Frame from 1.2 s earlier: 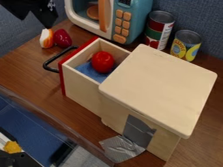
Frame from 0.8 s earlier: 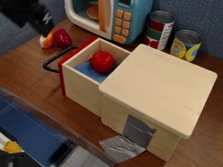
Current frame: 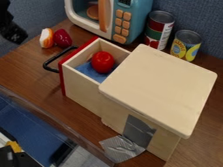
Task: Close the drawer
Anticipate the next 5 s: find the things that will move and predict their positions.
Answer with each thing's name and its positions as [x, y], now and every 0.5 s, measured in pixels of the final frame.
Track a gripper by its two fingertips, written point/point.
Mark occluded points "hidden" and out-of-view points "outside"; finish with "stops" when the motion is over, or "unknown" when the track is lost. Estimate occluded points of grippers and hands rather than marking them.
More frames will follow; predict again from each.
wooden drawer with red front: [98, 73] [98, 73] [98, 73] [98, 73] [98, 73] [98, 73] [102, 76] [112, 82] [123, 88] [134, 95] [137, 96]
red tomato: [103, 62] [103, 62] [103, 62] [103, 62] [103, 62] [103, 62] [106, 65] hidden hidden hidden hidden
blue cloth: [97, 73] [97, 73] [97, 73] [97, 73] [97, 73] [97, 73] [101, 76] hidden hidden hidden hidden
black robot gripper: [18, 44]/[26, 36] [21, 42]/[29, 35] [33, 33]/[39, 16] [41, 39]/[54, 24] [47, 55]/[62, 41] [51, 57]/[66, 43] [55, 68]/[70, 52] [64, 73]/[78, 57] [73, 78]/[87, 62] [83, 82]/[97, 65] [76, 77]/[90, 59]

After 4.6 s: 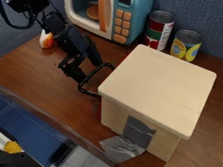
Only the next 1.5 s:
black robot gripper: [85, 83]/[99, 65] [74, 76]/[87, 58] [64, 68]/[76, 51] [55, 63]/[66, 45]

